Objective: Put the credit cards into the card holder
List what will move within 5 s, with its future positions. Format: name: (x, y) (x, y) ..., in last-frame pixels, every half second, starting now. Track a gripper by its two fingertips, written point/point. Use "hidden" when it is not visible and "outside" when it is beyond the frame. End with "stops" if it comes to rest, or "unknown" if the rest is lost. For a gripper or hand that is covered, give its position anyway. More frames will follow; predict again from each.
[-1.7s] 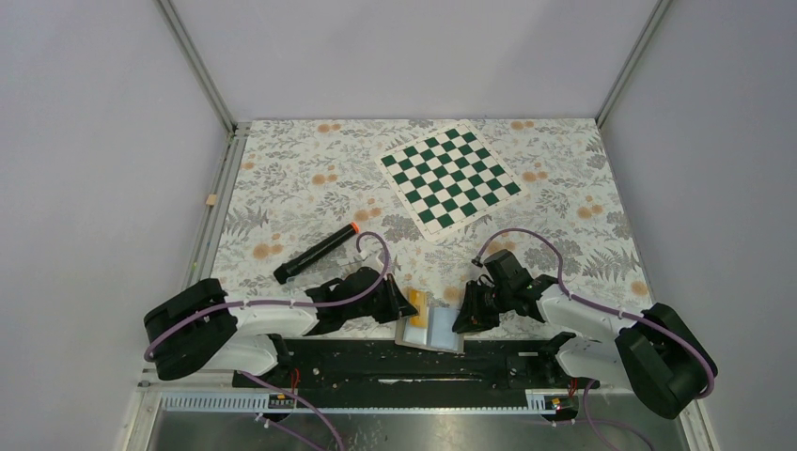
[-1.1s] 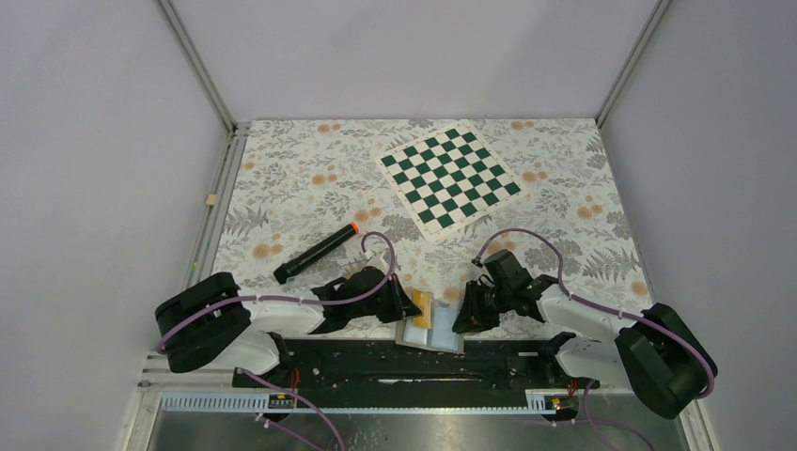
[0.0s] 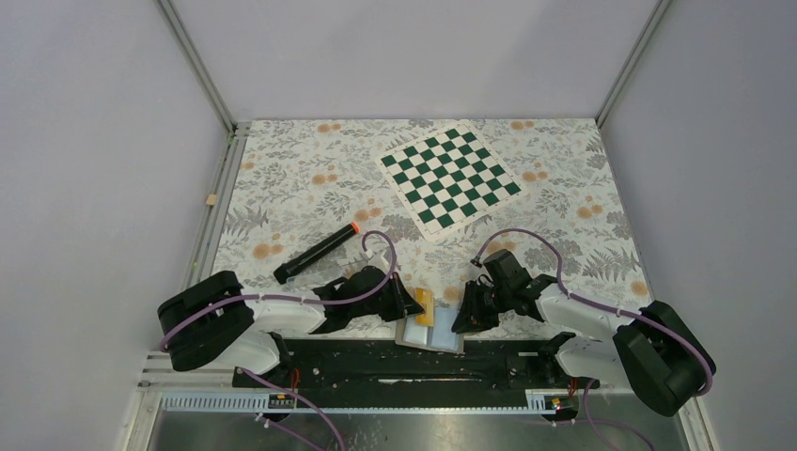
orange credit card: (422, 308) (425, 313) (427, 320) (430, 326) (436, 329) (435, 331) (438, 330) (439, 330) (443, 330) (448, 328) (450, 326)
robot's left gripper: (423, 310)/(423, 309) (427, 316)/(427, 316) (425, 327)/(426, 326) (428, 331)/(428, 331) (433, 333)/(434, 333) (426, 335)/(445, 332) (430, 334)/(452, 333) (431, 334)/(451, 335) (433, 334)/(454, 336) (441, 331)/(462, 334) (435, 321)/(462, 324)

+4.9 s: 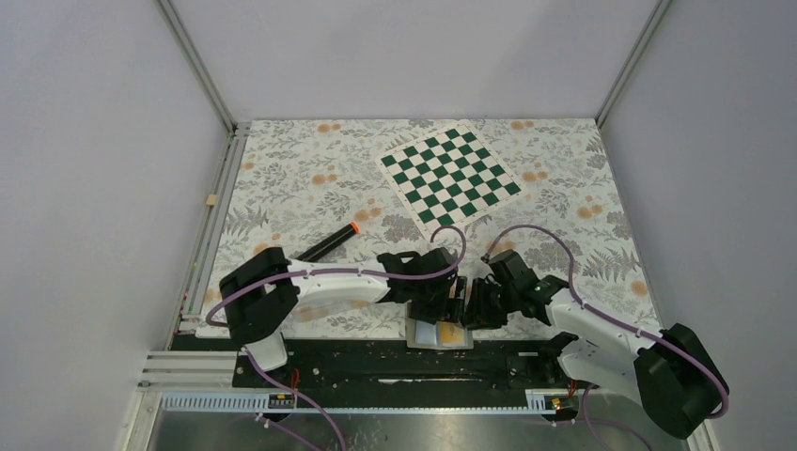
robot's left gripper: (436, 322)/(464, 325) (420, 314)/(447, 314) (399, 318)/(426, 314) (410, 326)/(427, 326) (415, 326)/(418, 326) (411, 322)/(413, 323) (413, 313)/(415, 313) (423, 314)/(437, 315) (437, 323)/(452, 322) (441, 326)/(449, 326) (442, 327)/(444, 327)
robot's right gripper: (460, 325)/(467, 326) (462, 321)/(471, 322) (475, 311)/(487, 311) (479, 316)/(498, 317) (481, 321)/(490, 321) (479, 324)/(479, 324) (463, 322)/(463, 322) (462, 325)/(462, 325) stops

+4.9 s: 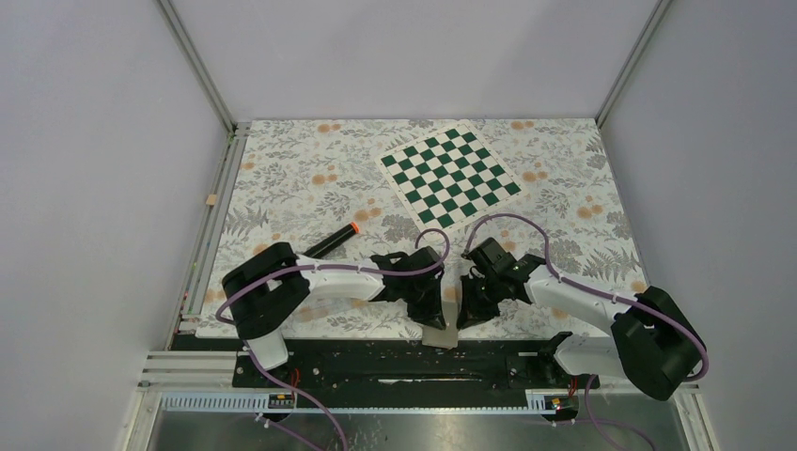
robot's left gripper: (442, 327)/(444, 326) (442, 327)/(445, 327) (434, 320)/(445, 320) (433, 315)/(444, 314) (431, 323)/(434, 323) (441, 320)/(455, 320) (453, 322)/(461, 323) (452, 322)/(453, 322) (447, 321)/(448, 321) (435, 321)/(436, 321) (441, 315)/(450, 315)
robot's right gripper: (459, 326)/(459, 326) (449, 325)/(454, 326) (441, 314)/(455, 316) (451, 309)/(456, 311) (443, 307)/(443, 307) stops

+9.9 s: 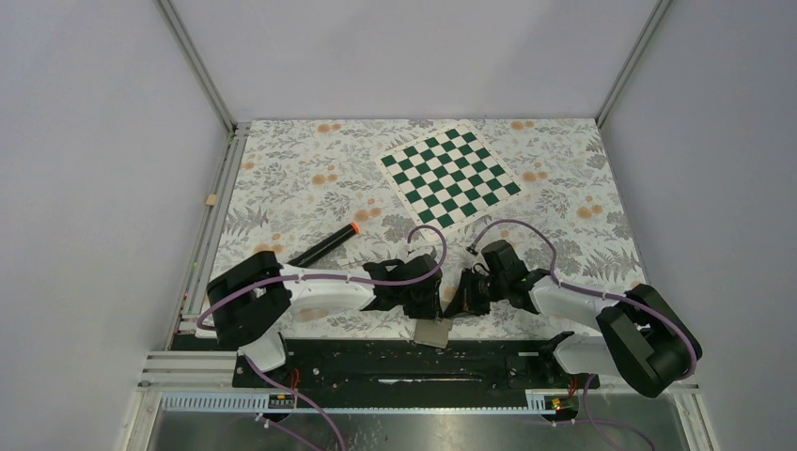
grey folding card holder: (433, 325) (429, 325) (428, 325) (428, 325) (428, 325) (425, 323) (424, 322) (421, 321) (418, 320) stops
robot's left gripper: (434, 316)/(441, 315) (427, 315)/(438, 315) (426, 319)/(434, 318) (430, 320)/(435, 320) (431, 321)/(432, 321) (427, 319)/(428, 319) (428, 317)/(428, 317) (424, 315)/(425, 315) (424, 314)/(425, 314) (402, 309)/(421, 311) (397, 310)/(413, 311)
robot's right gripper: (445, 315)/(445, 315) (439, 319)/(439, 319) (439, 319)/(439, 319) (439, 320)/(439, 320) (439, 320)/(439, 320) (446, 318)/(446, 318) (443, 317)/(443, 317) (436, 319)/(436, 319) (428, 319)/(428, 319) (420, 318)/(420, 318) (420, 317)/(420, 317)

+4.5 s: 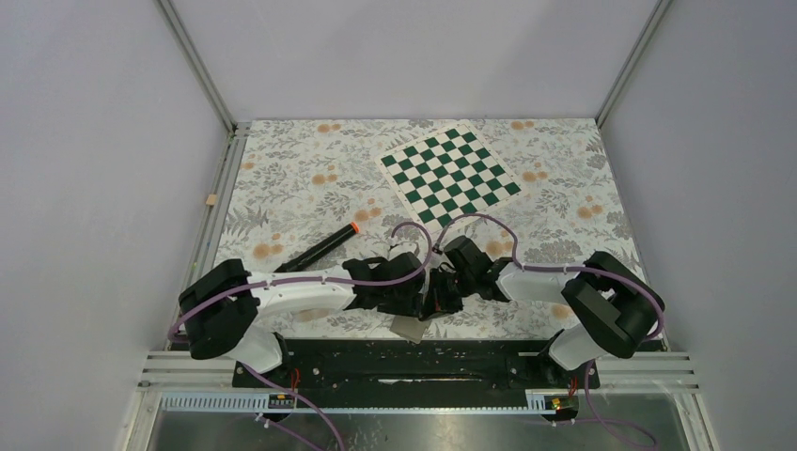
robot's left gripper: (401, 309)/(421, 311) (397, 310)/(413, 311) (399, 311)/(409, 311) (399, 311)/(409, 312) (402, 312)/(410, 312) (397, 314)/(411, 313) (406, 308)/(418, 307) (418, 317)/(424, 317) (421, 317)/(422, 317) stops

